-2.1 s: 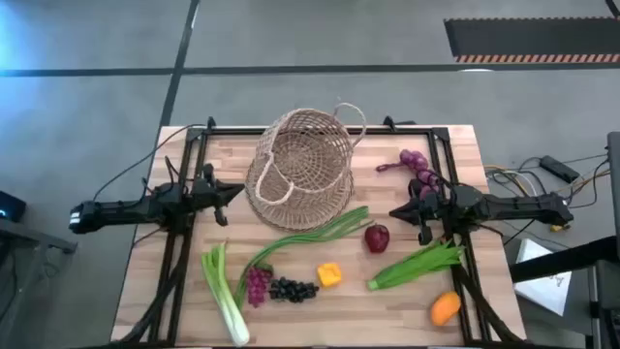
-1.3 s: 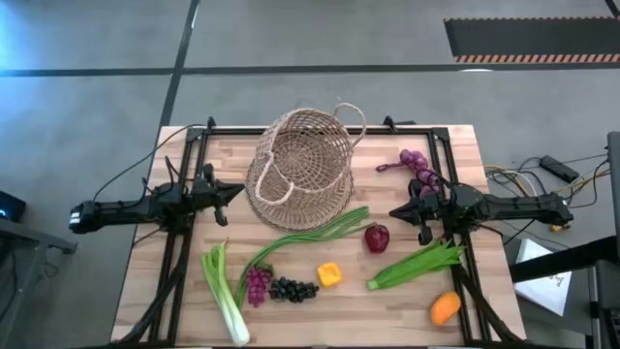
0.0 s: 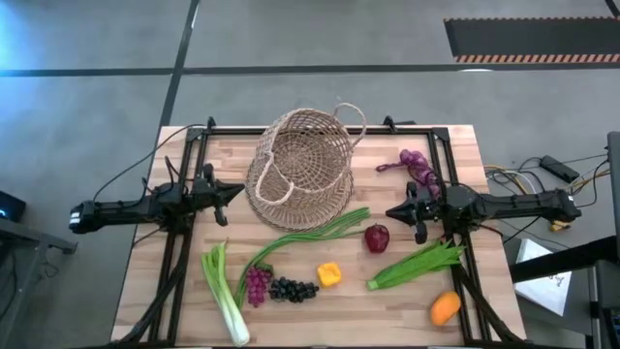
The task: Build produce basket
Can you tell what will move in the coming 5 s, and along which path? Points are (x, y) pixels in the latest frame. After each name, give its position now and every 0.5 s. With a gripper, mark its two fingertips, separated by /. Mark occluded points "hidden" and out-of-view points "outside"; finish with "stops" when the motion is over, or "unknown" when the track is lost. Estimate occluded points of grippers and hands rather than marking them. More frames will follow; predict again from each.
red apple: (377, 238) (377, 238) (377, 238) (377, 238) (380, 240) (383, 243) (346, 215) (313, 167) (303, 151) hidden hidden
robot's right gripper: (384, 217)/(384, 217) (371, 212)/(374, 201) (367, 219)/(381, 200) (367, 237)/(389, 226) (367, 239)/(389, 230) (372, 244)/(392, 235) (339, 223)/(355, 208) (294, 146)/(307, 129) (291, 157)/(302, 140) (291, 150)/(304, 131) (294, 162)/(305, 140)

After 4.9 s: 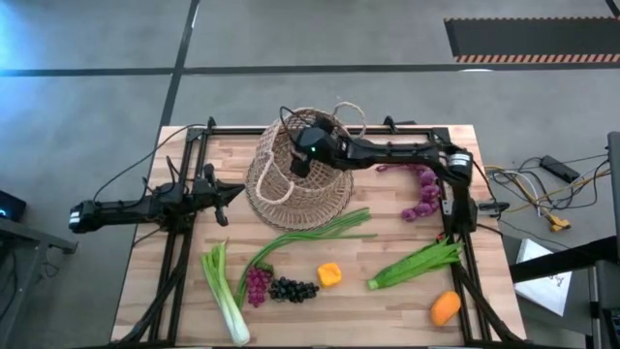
large purple grape bunch: (418, 183) (418, 183) (418, 183) (418, 183) (418, 183) (404, 175) (370, 155) (336, 135) (323, 143) (321, 151) (323, 155)
robot's right gripper: (292, 152)/(304, 131) (342, 187)/(361, 167) (377, 210)/(388, 188) (379, 176)/(386, 158) (378, 174)/(384, 160) (383, 161)/(384, 160) (371, 148)/(371, 147) (340, 96)/(341, 95) (306, 109)/(307, 109) (294, 135)/(295, 135) (297, 143)/(298, 140)

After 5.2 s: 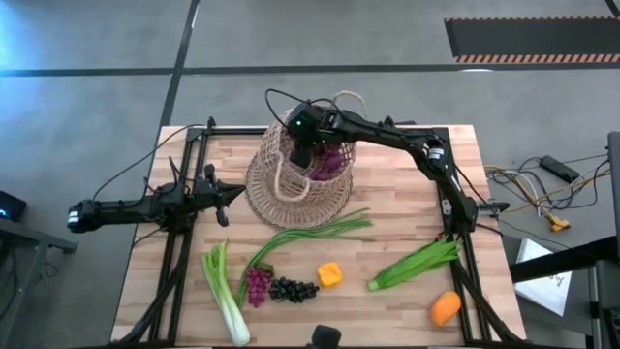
green corn cob: (415, 266) (415, 266) (415, 266) (415, 266) (415, 266) (411, 264) (398, 245) (375, 166) (351, 123) (334, 132) (336, 131)
robot's right gripper: (298, 140)/(301, 134) (317, 152)/(320, 145) (365, 234)/(366, 229) (401, 260)/(405, 248) (433, 274)/(432, 252) (425, 274)/(421, 254) (408, 249)/(408, 247) (370, 167)/(370, 166) (359, 110)/(358, 109) (339, 134)/(338, 133) (347, 132)/(341, 122)

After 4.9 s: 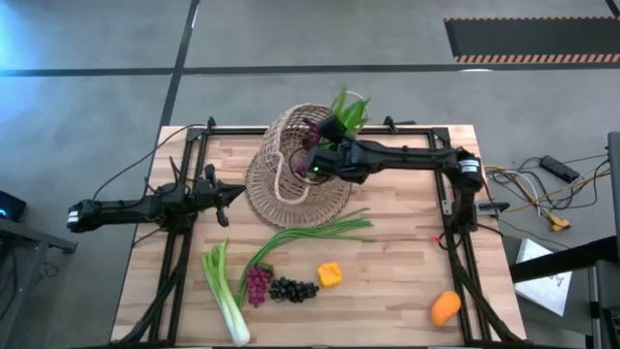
green corn cob: (336, 129) (334, 141) (338, 150) (341, 154) stops
robot's left gripper: (246, 188)/(246, 188) (246, 188)/(246, 188) (246, 188)/(246, 188) (246, 188)/(246, 188) (246, 188)/(246, 188) (246, 188)/(246, 188) (246, 188)/(246, 188) (235, 177)/(235, 177) (256, 193)/(256, 193) (258, 235)/(258, 235) (271, 250)/(271, 250)
robot's right gripper: (345, 133)/(339, 125) (344, 142)/(340, 131) (343, 159)/(339, 147) (346, 162)/(343, 148) (336, 157)/(336, 142) (323, 186)/(325, 170) (340, 280)/(344, 265) (359, 275)/(365, 261) (362, 267)/(369, 254) stops

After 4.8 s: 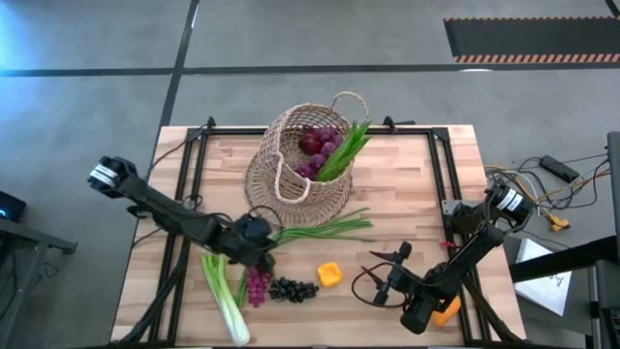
celery stalk: (224, 294) (224, 294) (224, 294) (219, 294) (217, 294) (221, 287) (227, 277) (267, 268) (306, 175) (312, 134) (303, 129)
robot's left gripper: (279, 243)/(279, 243) (232, 253)/(235, 256) (201, 278)/(221, 284) (206, 278)/(228, 282) (209, 274)/(226, 278) (217, 270)/(221, 271) (221, 256)/(223, 257) (285, 253)/(285, 256) (321, 150)/(322, 153) (319, 113)/(320, 115) (301, 112)/(304, 115)

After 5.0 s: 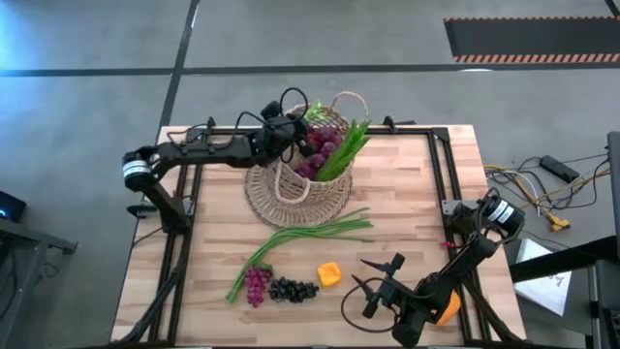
celery stalk: (303, 129) (310, 134) (314, 137) stops
small magenta grape bunch: (258, 284) (258, 284) (258, 284) (258, 284) (258, 284) (258, 284) (258, 282) (279, 250) (305, 180) (310, 164) (308, 176)
robot's left gripper: (301, 112)/(304, 115) (294, 110)/(304, 119) (295, 121)/(305, 136) (272, 232)/(274, 250) (255, 256)/(263, 266) (260, 268)/(263, 273) (267, 271)/(267, 271) (284, 248)/(284, 248) (311, 152)/(311, 152) (306, 154)/(306, 154) (310, 171)/(310, 171)

